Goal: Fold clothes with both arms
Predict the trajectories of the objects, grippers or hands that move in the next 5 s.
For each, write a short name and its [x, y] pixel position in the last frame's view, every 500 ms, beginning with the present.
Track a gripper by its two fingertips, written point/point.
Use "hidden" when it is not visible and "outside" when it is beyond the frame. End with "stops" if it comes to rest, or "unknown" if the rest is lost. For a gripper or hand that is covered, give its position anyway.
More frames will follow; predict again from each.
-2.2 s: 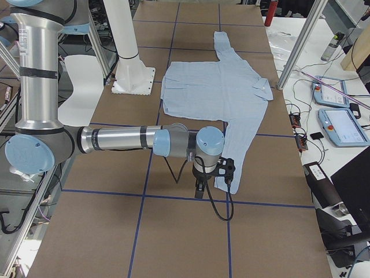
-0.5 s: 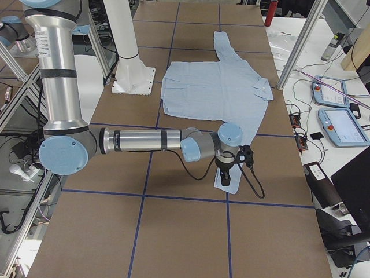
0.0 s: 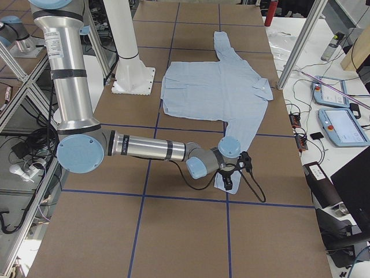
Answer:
robot's right gripper: [222, 169]/[226, 186] [218, 168]/[222, 185] [217, 172]/[220, 188] [219, 175]/[223, 189] [219, 178]/[222, 191] [218, 180]/[221, 190] [218, 181]/[220, 191] [218, 182]/[220, 191] [221, 184]/[221, 185] [230, 170]/[230, 171] [240, 136]/[240, 137]

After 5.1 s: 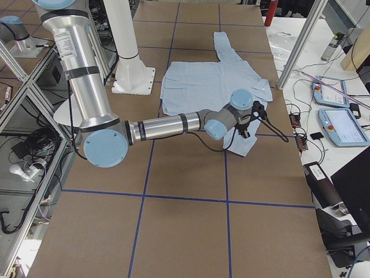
robot's right gripper: [241, 132]/[241, 132] [243, 91]/[244, 91] [241, 67]/[241, 68] [235, 67]/[236, 67] [229, 62]/[234, 68] [229, 63]/[234, 71] [231, 73]/[234, 81] [233, 79]/[234, 87] [233, 78]/[234, 86] stops

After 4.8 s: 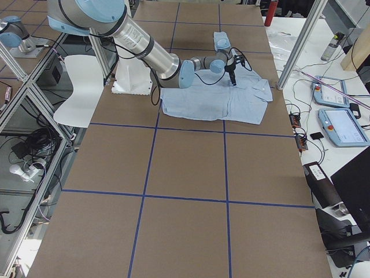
robot's left gripper: outside/[222, 1] outside/[222, 1] outside/[222, 1] outside/[222, 1] outside/[224, 4] [218, 13]/[220, 17] [214, 27]/[217, 31] [214, 29]/[217, 33] stops
robot's right gripper: [233, 76]/[235, 85] [232, 73]/[233, 82] [230, 59]/[233, 69] [231, 50]/[234, 60] [233, 47]/[234, 58] [234, 48]/[235, 58] [234, 55]/[236, 65] [234, 58]/[235, 69] stops

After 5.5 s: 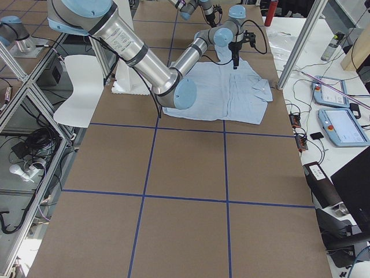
robot's left gripper: [214, 32]/[216, 34] [214, 32]/[215, 34] [215, 33]/[215, 33] [217, 30]/[217, 30] [226, 26]/[226, 26] [234, 36]/[235, 36] [229, 66]/[229, 66] [220, 81]/[220, 81] [206, 90]/[208, 90] [203, 88]/[208, 86] [214, 86]/[219, 85]
robot's right gripper: [233, 58]/[235, 69] [233, 58]/[235, 69] [233, 58]/[235, 69] [230, 69]/[232, 80] [230, 92]/[234, 103] [227, 113]/[233, 126] [226, 122]/[231, 136] [225, 124]/[229, 139] [225, 124]/[230, 138] [226, 121]/[230, 136] [226, 120]/[231, 134]

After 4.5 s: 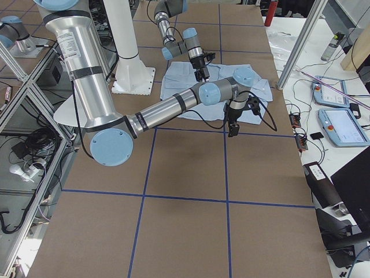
robot's left gripper: [203, 88]/[208, 86] [215, 86]/[220, 85] [221, 87]/[225, 88] [220, 91]/[225, 92] [218, 94]/[222, 96] [216, 96]/[221, 98] [215, 98]/[219, 99] [216, 96]/[220, 96] [209, 78]/[213, 78] [201, 54]/[203, 55] [194, 46]/[196, 48]
robot's right gripper: [226, 121]/[230, 136] [226, 120]/[231, 134] [227, 119]/[232, 133] [228, 118]/[233, 133] [228, 119]/[233, 133] [228, 120]/[233, 135] [229, 120]/[234, 134] [227, 118]/[232, 132] [217, 108]/[219, 122] [198, 103]/[198, 118] [183, 103]/[181, 117]

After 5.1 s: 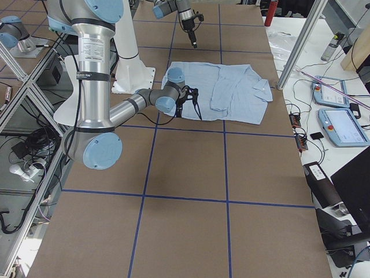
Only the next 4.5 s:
robot's left gripper: [193, 46]/[195, 48] [192, 46]/[194, 49] [191, 47]/[193, 50] [191, 47]/[193, 50] [191, 47]/[193, 50] [191, 47]/[192, 50] [191, 47]/[192, 50] [191, 47]/[192, 50] [191, 47]/[192, 50] [182, 51]/[184, 55]
robot's right gripper: [181, 103]/[179, 116] [172, 104]/[170, 116] [170, 109]/[168, 117] [169, 111]/[168, 116] [168, 112]/[167, 117] [167, 111]/[166, 116] [166, 112]/[165, 117] [165, 113]/[165, 115] [165, 113]/[165, 113] [167, 109]/[167, 109]

